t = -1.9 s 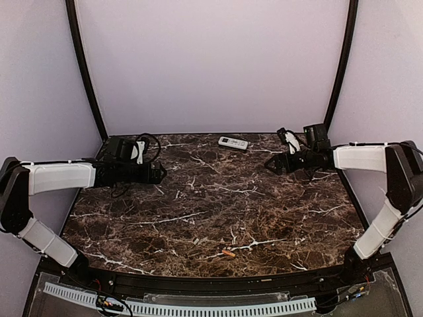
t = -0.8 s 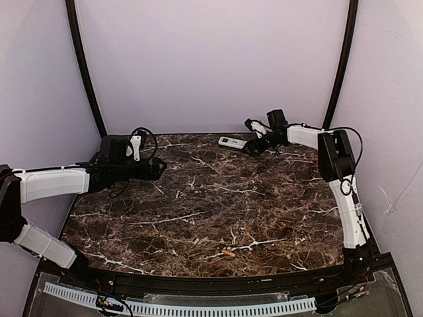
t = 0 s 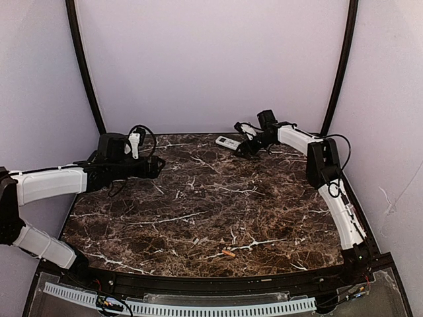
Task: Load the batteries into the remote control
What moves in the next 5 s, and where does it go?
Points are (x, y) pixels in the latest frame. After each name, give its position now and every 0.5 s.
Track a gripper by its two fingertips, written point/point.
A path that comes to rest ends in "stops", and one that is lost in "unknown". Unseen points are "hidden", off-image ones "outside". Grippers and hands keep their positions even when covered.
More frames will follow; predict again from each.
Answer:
white remote control: (230, 143) (225, 145) (226, 146) (236, 163) (237, 192) (236, 204) (237, 204) (237, 202) (232, 171) (227, 145) (222, 146)
robot's left gripper: (143, 160)/(165, 163) (140, 155)/(162, 158) (137, 157)/(160, 160) (138, 158)/(160, 160) (144, 169)/(165, 172) (148, 170)/(168, 174) (139, 172)/(161, 175) (135, 169)/(157, 173) (163, 169)/(179, 180) (202, 163)/(220, 180) (218, 163)/(230, 183)
robot's right gripper: (235, 155)/(245, 146) (230, 155)/(240, 147) (231, 154)/(237, 149) (243, 169)/(251, 164) (244, 208)/(253, 202) (239, 220)/(253, 209) (229, 211)/(241, 201) (228, 206)/(236, 200) (222, 151)/(228, 145) (220, 143)/(223, 139) (216, 145)/(215, 139)

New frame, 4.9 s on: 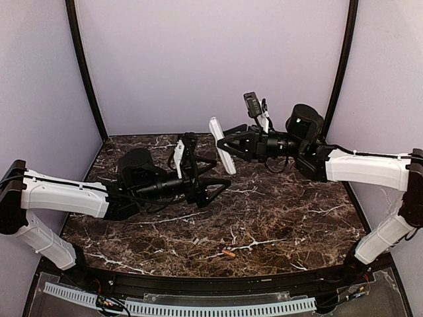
white remote control: (223, 146) (218, 150) (218, 152) (217, 154) (215, 156) (220, 155) (220, 156) (227, 157) (233, 164) (232, 181) (228, 188)
small white battery cover: hidden hidden hidden (215, 162) (214, 162) (219, 162) (219, 162) (225, 165) (231, 172) (230, 189) (227, 195)
robot's left gripper: (217, 163)/(230, 183) (224, 160)/(232, 179) (223, 158)/(230, 170) (223, 162)/(229, 172) (214, 165)/(224, 175) (214, 165)/(225, 174) (213, 166)/(225, 174) (209, 161)/(228, 176) (189, 159)/(205, 183) (209, 187)/(212, 210) (223, 196)/(222, 212)
robot's right gripper: (217, 143)/(216, 138) (214, 150)/(210, 144) (214, 149)/(210, 144) (218, 151)/(211, 142) (216, 145)/(223, 138) (209, 157)/(221, 150) (212, 152)/(219, 149) (218, 150)/(222, 148) (232, 154)/(234, 154) (230, 176)/(232, 176) (226, 181)/(227, 182)

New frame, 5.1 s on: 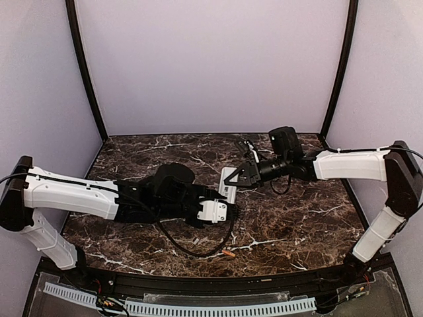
white remote control: (227, 190) (227, 193) (227, 192) (228, 192) (231, 189) (232, 187) (232, 186) (236, 188) (242, 192) (248, 195) (250, 201)
small white battery cover: (226, 196) (226, 199) (225, 197) (225, 197) (226, 194) (227, 192) hidden hidden hidden (207, 198) (207, 198)
robot's left gripper: (225, 198)/(224, 213) (225, 199)/(223, 211) (224, 197)/(223, 209) (224, 197)/(222, 208) (222, 190)/(221, 201) (223, 192)/(222, 202) (221, 193)/(221, 195) (218, 186)/(218, 187) (194, 174)/(203, 189) (176, 211)/(188, 223) (180, 234)/(190, 244)
robot's right gripper: (225, 183)/(227, 184) (225, 187)/(227, 188) (224, 185)/(226, 186) (224, 187)/(226, 188) (230, 181)/(231, 182) (231, 180)/(233, 182) (232, 178)/(233, 181) (236, 178)/(237, 181) (243, 184)/(244, 186) (249, 188)/(250, 189) (250, 194)/(251, 195)

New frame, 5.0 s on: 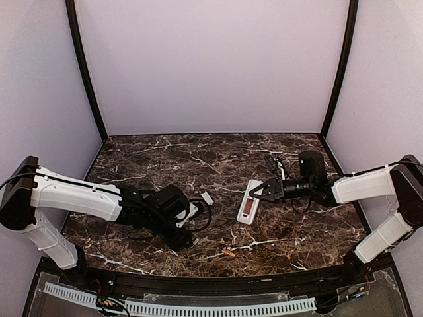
white remote control: (250, 201) (250, 201) (253, 201) (257, 202) (256, 203) (254, 204) (244, 210) (235, 211) (233, 210) stops
orange battery: (228, 253) (228, 253) (228, 253) (228, 253) (226, 253) (224, 252) (221, 228) (225, 216) (227, 215) stops
robot's left gripper: (181, 235)/(191, 244) (193, 237)/(201, 247) (219, 239)/(221, 254) (226, 249)/(224, 260) (226, 253)/(225, 260) (225, 254)/(225, 257) (219, 226)/(221, 228) (221, 218)/(223, 219) (218, 220)/(221, 221) (221, 221)/(224, 221) (222, 218)/(225, 219)
robot's right gripper: (250, 194)/(251, 195) (250, 194)/(251, 195) (254, 192)/(255, 194) (259, 194)/(260, 196) (258, 194)/(259, 196) (257, 193)/(258, 195) (245, 204)/(246, 206) (235, 203)/(237, 205) (231, 203)/(233, 205) stops

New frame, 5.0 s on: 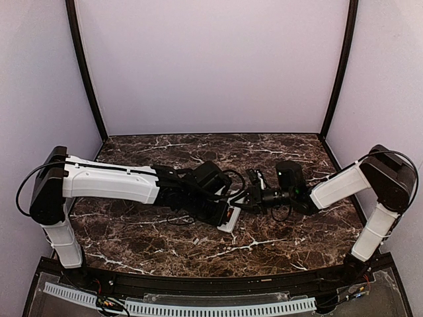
white remote control: (231, 212) (230, 213) (229, 213) (229, 214) (229, 216) (229, 218) (228, 220) (227, 222) stops
orange battery: (228, 214) hidden hidden hidden hidden (226, 223) (225, 224) hidden hidden hidden hidden
robot's left gripper: (223, 219)/(225, 219) (222, 217)/(225, 217) (219, 216)/(225, 217) (217, 214)/(227, 217) (216, 209)/(230, 213) (206, 197)/(214, 213) (220, 228)/(218, 240) (222, 232)/(220, 242) (223, 232)/(221, 240) (223, 232)/(221, 238) (222, 231)/(221, 235)
robot's right gripper: (231, 203)/(233, 205) (231, 203)/(233, 205) (230, 203)/(232, 205) (229, 205)/(231, 208) (229, 206)/(231, 209) (229, 210)/(231, 212) (227, 211)/(229, 213) (225, 215)/(227, 217) stops

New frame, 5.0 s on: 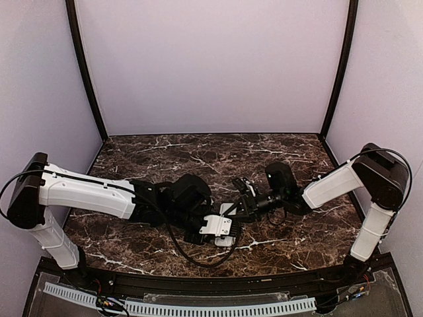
white remote control: (226, 225) (227, 225) (228, 225) (228, 220) (231, 206) (233, 198) (232, 200) (231, 197) (231, 195) (231, 196) (239, 200)
orange battery: hidden hidden hidden hidden (228, 208) (230, 202) (229, 205) (228, 201) (228, 199) (228, 200) (235, 206)
robot's left gripper: (222, 231)/(221, 235) (220, 231)/(219, 235) (220, 230)/(220, 234) (213, 228)/(212, 235) (186, 176)/(201, 205) (210, 193)/(225, 210) (219, 198)/(230, 210) (222, 198)/(228, 204) (220, 193)/(229, 199) (215, 191)/(229, 200) (199, 189)/(212, 201)
robot's right gripper: (224, 216)/(225, 219) (224, 217)/(226, 220) (225, 217)/(228, 219) (223, 211)/(225, 213) (230, 197)/(231, 198) (233, 189)/(234, 190) (231, 192)/(232, 193) (231, 188)/(231, 189) (231, 187)/(232, 187) (231, 187)/(232, 188) (239, 192)/(241, 193)

